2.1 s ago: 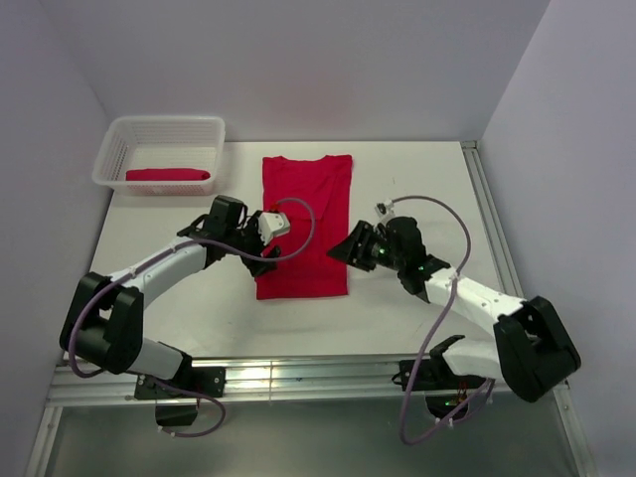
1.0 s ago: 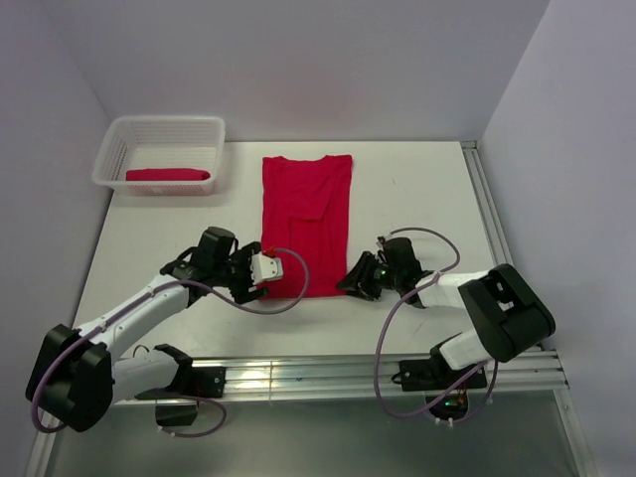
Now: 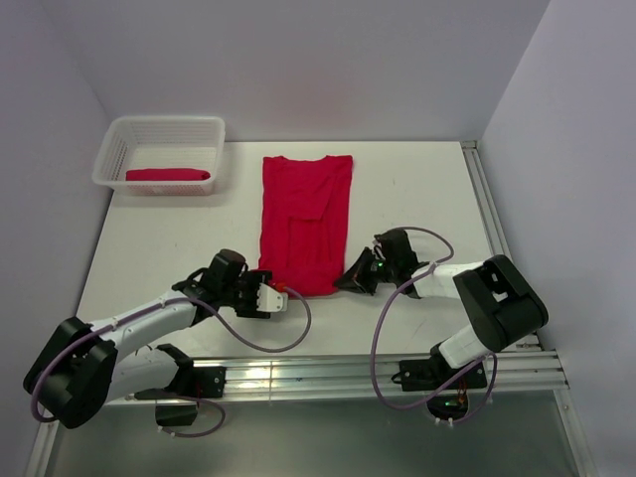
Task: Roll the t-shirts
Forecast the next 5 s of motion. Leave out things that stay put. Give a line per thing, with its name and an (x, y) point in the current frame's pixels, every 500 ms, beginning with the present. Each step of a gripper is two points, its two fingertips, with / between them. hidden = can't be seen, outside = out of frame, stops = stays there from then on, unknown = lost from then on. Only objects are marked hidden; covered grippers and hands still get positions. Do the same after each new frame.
red folded t-shirt: (304, 227) (304, 226) (305, 227) (310, 236) (312, 242) (312, 243) (313, 242) (313, 241) stops
robot's left gripper: (266, 282)/(265, 305) (265, 280)/(265, 300) (269, 284)/(269, 292) (269, 301)/(268, 303) (271, 302)/(270, 304) (270, 301)/(269, 302) (273, 290)/(273, 291) stops
robot's right gripper: (334, 284)/(334, 284) (333, 281)/(333, 281) (333, 285)/(333, 285) (342, 295)/(342, 295) (349, 305)/(349, 305) (347, 299)/(347, 299) (348, 297)/(348, 297) (348, 297)/(348, 297) (353, 288)/(353, 288) (356, 274)/(356, 274) (351, 264)/(367, 293)

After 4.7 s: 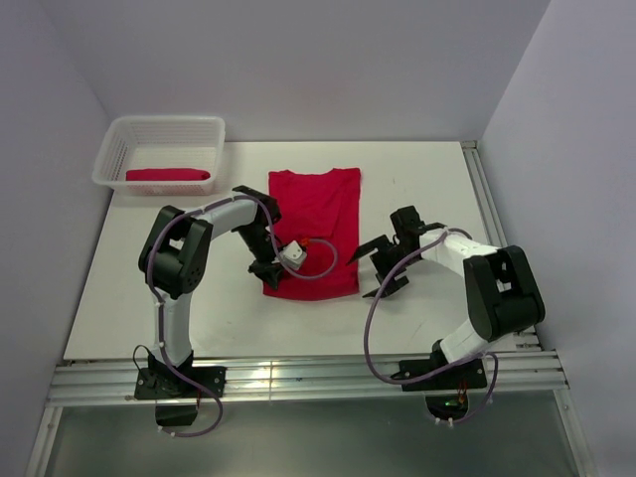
robot's left gripper: (278, 289)/(277, 290) (278, 289)/(277, 290) (277, 290)/(276, 291) (277, 292)/(276, 294) (277, 292)/(276, 294) (276, 292)/(275, 293) (276, 292)/(275, 294) (274, 292)/(273, 293) (274, 292)/(273, 293) (268, 290)/(267, 291) (263, 288)/(262, 289)
robot's right gripper: (348, 266)/(363, 295) (365, 243)/(381, 270) (358, 253)/(385, 254) (350, 260)/(377, 242) (344, 288)/(357, 269) (341, 303)/(349, 281) (340, 296)/(347, 274) (339, 286)/(339, 286) (340, 300)/(340, 300) (337, 288)/(337, 288) (332, 295)/(332, 295)

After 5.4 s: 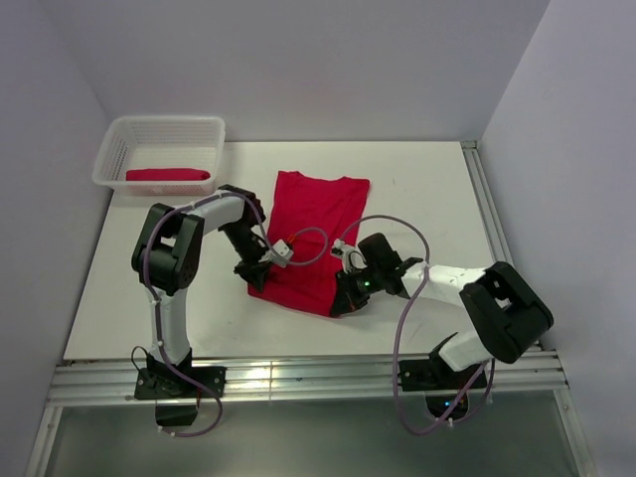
robot's left gripper: (263, 291)/(262, 292) (252, 296)/(251, 297) (252, 285)/(251, 287) (253, 282)/(252, 284) (257, 277)/(256, 278) (259, 278)/(258, 279) (261, 273)/(257, 278) (262, 251)/(259, 265) (255, 234)/(254, 253) (241, 235)/(242, 263) (239, 240)/(242, 269)
robot's right gripper: (330, 314)/(330, 314) (315, 323)/(315, 323) (313, 321)/(313, 321) (313, 311)/(313, 311) (322, 301)/(322, 301) (326, 303)/(326, 303) (326, 301)/(326, 301) (324, 303)/(324, 303) (321, 301)/(321, 301) (313, 296)/(313, 296) (313, 296)/(313, 296)

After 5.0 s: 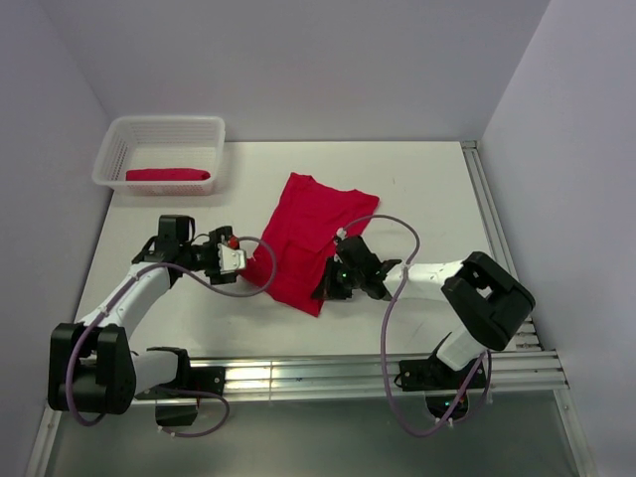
robot's left gripper: (240, 241)/(243, 270) (250, 262)/(245, 286) (256, 269)/(249, 291) (259, 265)/(252, 282) (263, 265)/(259, 271) (263, 270)/(261, 272) (261, 275)/(259, 277) (259, 278)/(256, 279) stops
robot's right gripper: (314, 296)/(314, 296) (317, 301)/(317, 301) (313, 301)/(313, 301) (316, 303)/(316, 303) (316, 304)/(316, 304) (319, 303)/(319, 303) (327, 293)/(344, 295) (299, 307)/(323, 292) (297, 326)/(312, 300) (301, 325)/(311, 299) (309, 310)/(316, 293)

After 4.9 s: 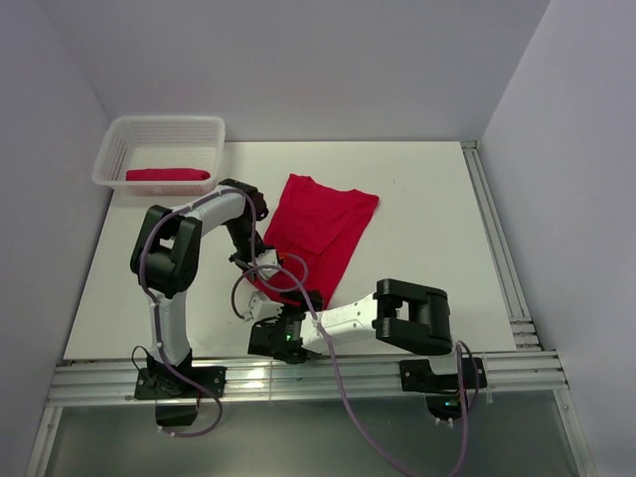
red folded t-shirt: (311, 246) (311, 246) (312, 248) (311, 250) (307, 255) (308, 256) stops
robot's left gripper: (258, 280)/(256, 282) (259, 280)/(256, 282) (262, 278)/(255, 283) (265, 255)/(246, 274) (247, 234)/(235, 260) (243, 262)/(232, 289) (253, 260)/(242, 288) (260, 268)/(248, 291) (258, 283)/(256, 286) (258, 278)/(256, 281) (255, 280)/(252, 283)
robot's right gripper: (308, 311)/(316, 291) (312, 308)/(314, 302) (309, 311)/(309, 311) (301, 319)/(302, 318) (290, 323)/(290, 322) (288, 322)/(289, 321) (289, 326)/(289, 326) (295, 322)/(295, 322) (295, 322)/(296, 322) (297, 322)/(297, 322) (304, 313)/(306, 313)

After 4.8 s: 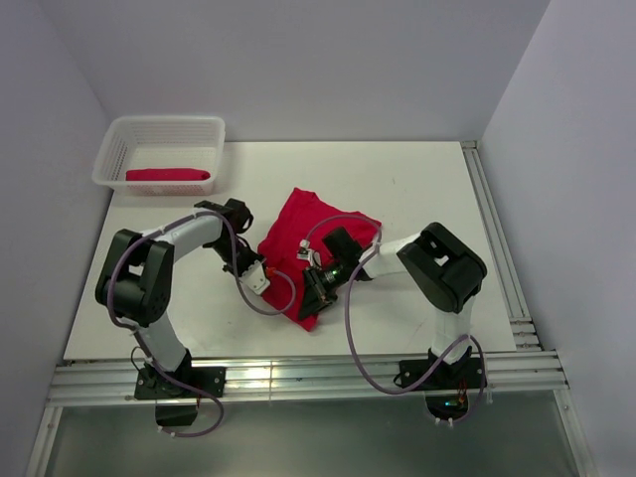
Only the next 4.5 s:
robot's left gripper: (256, 279)/(254, 281) (253, 281)/(250, 283) (255, 282)/(252, 284) (257, 282)/(253, 283) (257, 282)/(254, 284) (257, 282)/(254, 283) (257, 282)/(254, 283) (258, 282)/(254, 284) (267, 273)/(255, 280) (257, 244)/(242, 262)
robot's right gripper: (300, 318)/(300, 318) (311, 299)/(318, 299) (325, 303)/(338, 295) (278, 336)/(297, 315) (279, 336)/(291, 315) (285, 321)/(296, 301) (286, 315)/(295, 298) (293, 303)/(294, 302) (291, 307)/(292, 305) (273, 318)/(274, 317)

